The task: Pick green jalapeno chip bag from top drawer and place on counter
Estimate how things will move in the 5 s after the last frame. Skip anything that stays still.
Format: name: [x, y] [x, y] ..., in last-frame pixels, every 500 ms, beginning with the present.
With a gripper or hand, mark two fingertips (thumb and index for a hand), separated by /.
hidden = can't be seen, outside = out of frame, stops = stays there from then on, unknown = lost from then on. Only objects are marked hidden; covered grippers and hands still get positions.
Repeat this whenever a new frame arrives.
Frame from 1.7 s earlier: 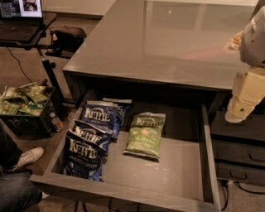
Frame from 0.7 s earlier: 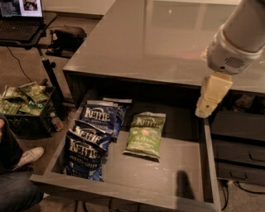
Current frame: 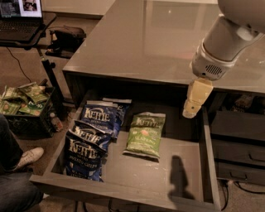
robot gripper: [187, 116]/[192, 66] [172, 130]/[177, 83] [165, 138]/[170, 93] [162, 142]/[167, 99] [154, 148]/[159, 107] [145, 153]/[151, 114] [142, 156]/[147, 119] [141, 157]/[146, 127] [141, 153]/[145, 137] [143, 151]/[146, 137] [144, 148]/[148, 137]
human hand: outside [3, 129]/[1, 145] outside outside outside outside [10, 129]/[10, 140] [4, 133]/[3, 144] outside outside outside

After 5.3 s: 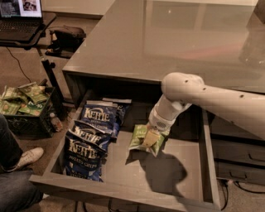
green jalapeno chip bag: [149, 138] [157, 131] [164, 122] [170, 114] [175, 108] [185, 96] [193, 74] [190, 60] [183, 49] [172, 48] [160, 55]
robot gripper: [145, 147]/[149, 137] [152, 139]/[155, 130] [160, 130]/[162, 121] [166, 122]/[169, 113] [171, 116]/[173, 108] [181, 104]/[182, 95] [189, 83]/[191, 74] [185, 69]/[187, 60] [178, 57]/[180, 49] [168, 56]/[170, 48] [157, 62]/[159, 53]

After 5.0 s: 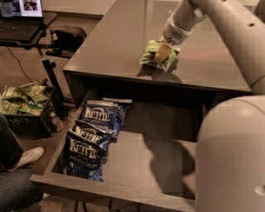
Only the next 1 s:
green jalapeno chip bag: [160, 55] [154, 60] [154, 60]
robot gripper: [157, 62]/[159, 53] [152, 66]/[154, 58] [152, 66]/[154, 58]

